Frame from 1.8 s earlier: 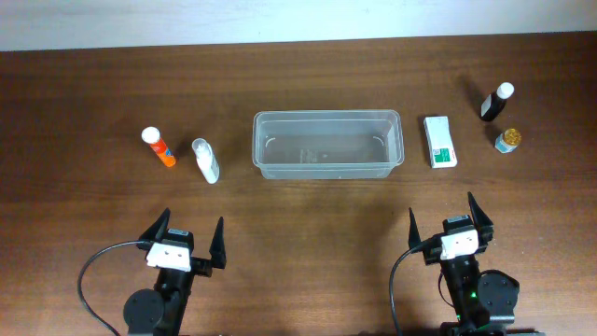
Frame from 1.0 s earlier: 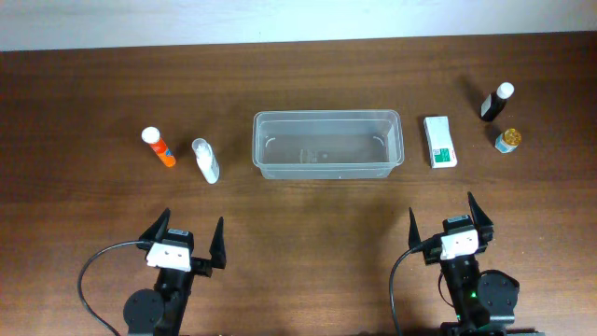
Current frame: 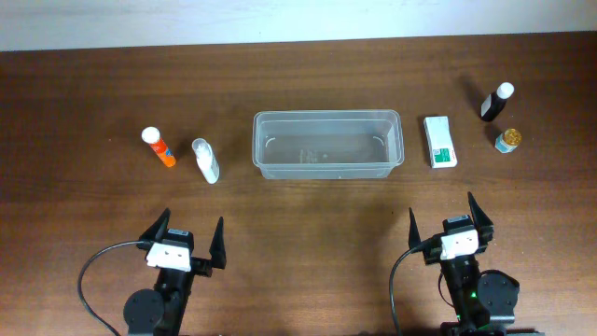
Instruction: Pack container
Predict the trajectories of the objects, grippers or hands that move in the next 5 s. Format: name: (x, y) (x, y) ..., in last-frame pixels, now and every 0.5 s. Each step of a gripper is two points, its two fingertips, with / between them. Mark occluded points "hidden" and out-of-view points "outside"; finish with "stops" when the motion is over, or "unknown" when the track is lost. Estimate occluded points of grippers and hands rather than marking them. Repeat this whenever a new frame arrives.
robot's right gripper: (413, 211)/(462, 197) (405, 209)/(457, 187) (452, 145)/(515, 130) (450, 109)/(501, 97) (432, 122)/(475, 113) (432, 135)/(473, 128) (428, 149)/(466, 143) (428, 146)/(462, 141) (427, 145)/(460, 140) (425, 146)/(455, 141) (432, 145)/(448, 143)

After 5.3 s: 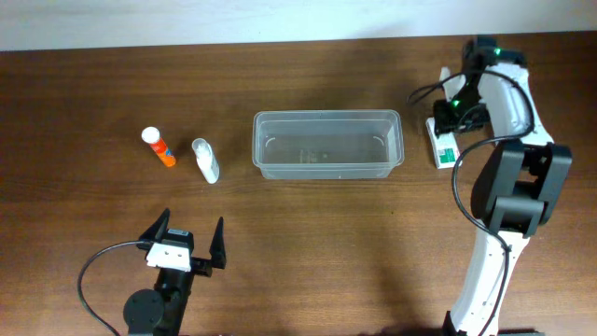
white and green medicine box: (443, 143) (443, 143) (444, 143) (446, 143) (445, 136) (430, 122) (377, 119) (335, 132) (326, 128) (321, 142) (317, 162)
robot's right gripper: (436, 135)/(453, 133) (436, 129)/(456, 127) (434, 142)/(455, 140) (433, 149)/(451, 147) (438, 147)/(451, 146) (424, 126)/(438, 126) (359, 130)/(370, 127) (328, 142)/(336, 131) (327, 145)/(329, 132) (320, 139)/(321, 125) (321, 146)/(322, 130)

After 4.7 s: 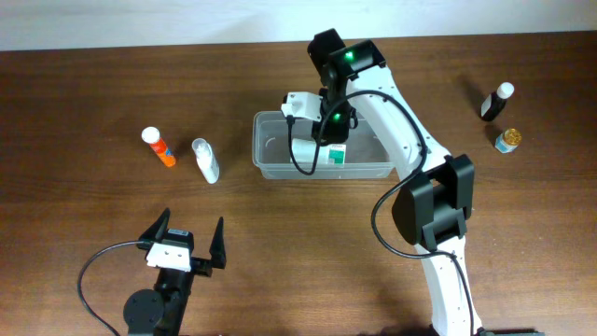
white and green medicine box: (319, 152) (316, 168) stops
robot's right gripper: (320, 145)/(322, 130) (327, 142)/(330, 125) (387, 106)/(416, 89) (500, 106)/(545, 120) (504, 112)/(544, 124) (497, 129)/(538, 137) (499, 134)/(531, 139) (498, 138)/(524, 142) (498, 140)/(520, 143) (500, 141)/(513, 143) (499, 138)/(509, 141)

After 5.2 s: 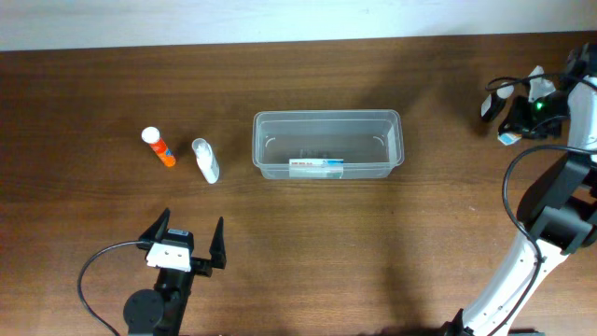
small jar with gold lid: (511, 133) (501, 99) (393, 100) (360, 112) (358, 124) (354, 135) (351, 142) (346, 142) stops
robot's right gripper: (501, 131)/(511, 133) (487, 94)/(497, 96) (386, 98)/(396, 95) (351, 112)/(362, 109) (349, 124)/(359, 122) (345, 139)/(356, 137) (343, 142)/(354, 140) (338, 143)/(351, 141) (339, 138)/(354, 136) (407, 80)/(443, 79) (503, 63)/(542, 68)

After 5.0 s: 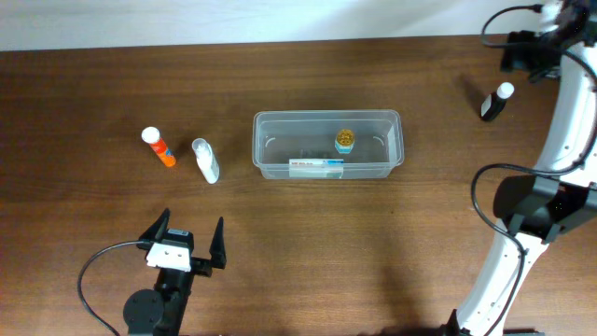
dark bottle with white cap: (496, 102) (496, 102) (496, 102) (496, 102) (493, 108) (486, 79) (407, 99) (392, 116) (378, 133) (379, 139) (375, 147)
robot's right gripper: (503, 63)/(542, 68) (494, 75)/(528, 79) (485, 91)/(510, 94) (491, 95)/(498, 96) (488, 101)/(494, 103) (481, 71)/(490, 72) (402, 86)/(411, 86) (376, 112)/(384, 111) (371, 123)/(380, 123) (373, 131)/(382, 131) (371, 129)/(384, 128)

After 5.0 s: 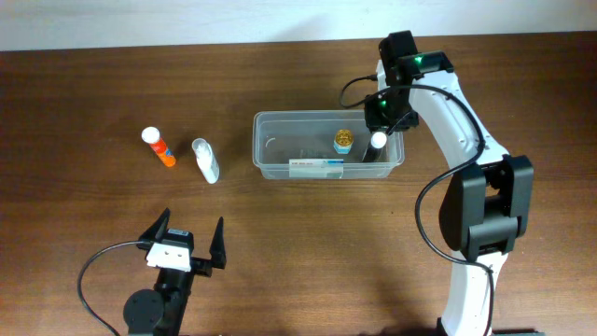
robot's left gripper: (171, 211)/(220, 219) (171, 211)/(220, 219) (171, 211)/(220, 219) (171, 211)/(220, 219) (171, 211)/(220, 219) (171, 211)/(220, 219) (165, 202)/(218, 213) (155, 182)/(213, 199) (165, 131)/(216, 148) (178, 141)/(224, 141) (173, 146)/(219, 140)
robot's right gripper: (371, 129)/(384, 128) (376, 95)/(404, 94) (450, 78)/(501, 86) (486, 134)/(539, 147) (530, 147)/(579, 172) (528, 145)/(576, 171) stops

